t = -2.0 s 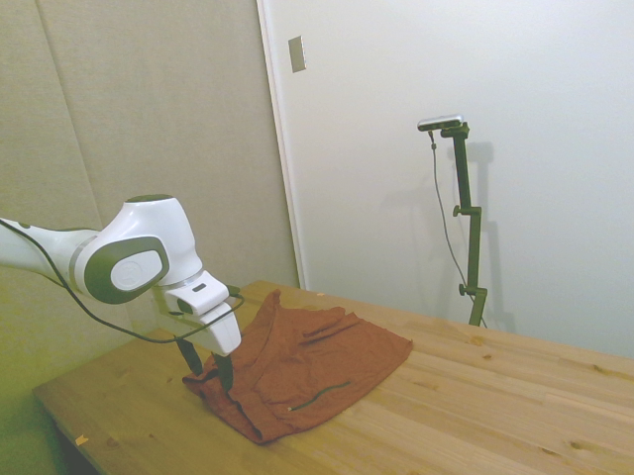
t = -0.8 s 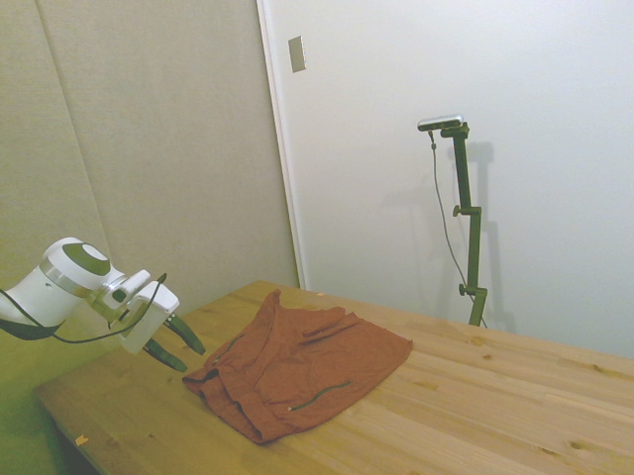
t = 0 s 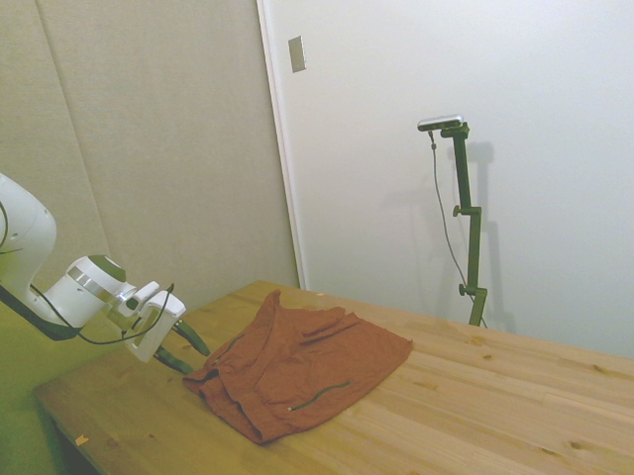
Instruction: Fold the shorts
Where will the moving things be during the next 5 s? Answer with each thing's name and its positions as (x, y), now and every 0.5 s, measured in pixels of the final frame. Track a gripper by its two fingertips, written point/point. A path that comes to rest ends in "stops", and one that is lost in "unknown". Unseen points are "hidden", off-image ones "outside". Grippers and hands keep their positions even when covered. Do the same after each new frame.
gripper: (207, 353)/(193, 371) (218, 357)/(205, 378) (215, 362)/(203, 379) (210, 372)/(206, 379) (208, 375)/(207, 375) (207, 334)/(207, 334) (221, 317)/(221, 317) (245, 324)/(245, 324) (271, 389)/(271, 389) (275, 412)/(271, 408) (277, 384)/(263, 381)

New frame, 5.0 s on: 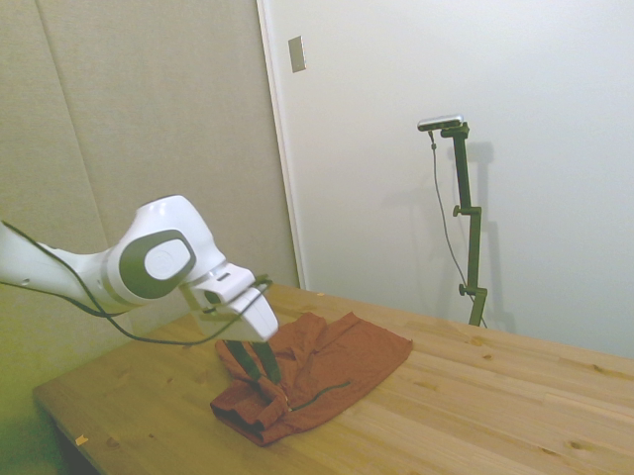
gripper: (277, 384)/(263, 381) (248, 337)/(226, 347) (238, 338)/(217, 348) (225, 337)/(204, 348) (235, 341)/(214, 352) (244, 342)/(224, 353) (243, 344)/(229, 352) (238, 347)/(233, 350) (234, 348)/(234, 348) (253, 323)/(253, 323) (288, 309)/(288, 309)

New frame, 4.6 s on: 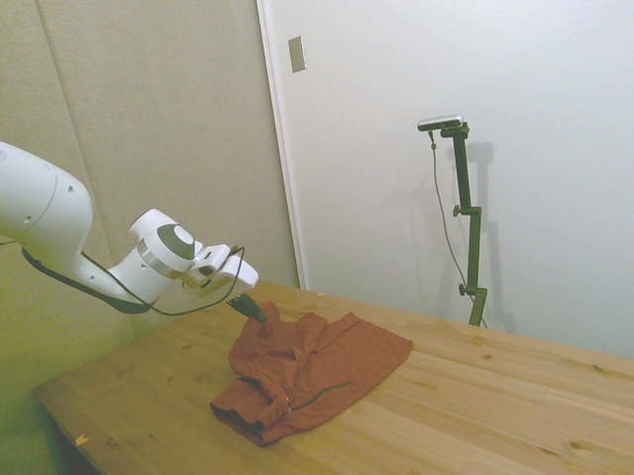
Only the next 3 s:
rust-orange shorts: (306, 371) (311, 374) (316, 376) stops
gripper: (262, 320)/(262, 320) (298, 306)/(298, 306) (341, 297)/(341, 297) (374, 295)/(374, 295) (387, 291)/(385, 291) (336, 313)/(324, 313) (208, 360)/(183, 352)

